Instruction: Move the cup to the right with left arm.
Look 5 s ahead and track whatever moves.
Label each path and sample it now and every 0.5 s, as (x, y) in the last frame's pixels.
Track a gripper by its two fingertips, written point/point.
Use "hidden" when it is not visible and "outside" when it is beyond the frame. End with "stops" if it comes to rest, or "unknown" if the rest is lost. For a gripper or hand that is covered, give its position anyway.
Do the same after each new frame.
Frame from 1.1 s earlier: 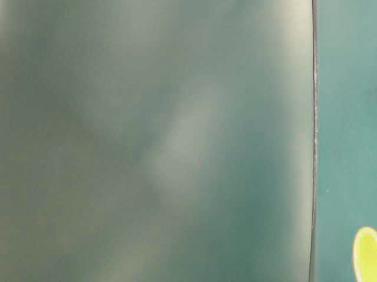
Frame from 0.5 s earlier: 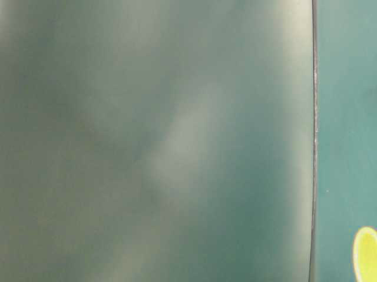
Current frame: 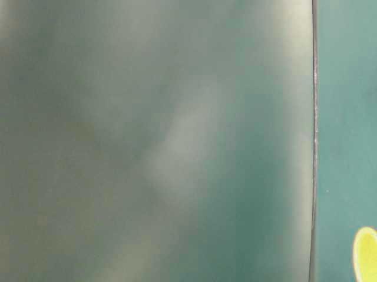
yellow-orange plastic cup: (369, 256) (369, 256) (369, 256) (369, 256) (369, 256) (367, 255) (359, 248) (338, 223) (330, 140) (326, 64) (329, 16)
black robot gripper: outside outside outside outside (376, 279)/(368, 262) (376, 265)/(372, 249) (376, 251)/(360, 239) (365, 219)/(334, 214) (354, 132)/(326, 138) (349, 49)/(323, 61) (350, 0)/(325, 11)

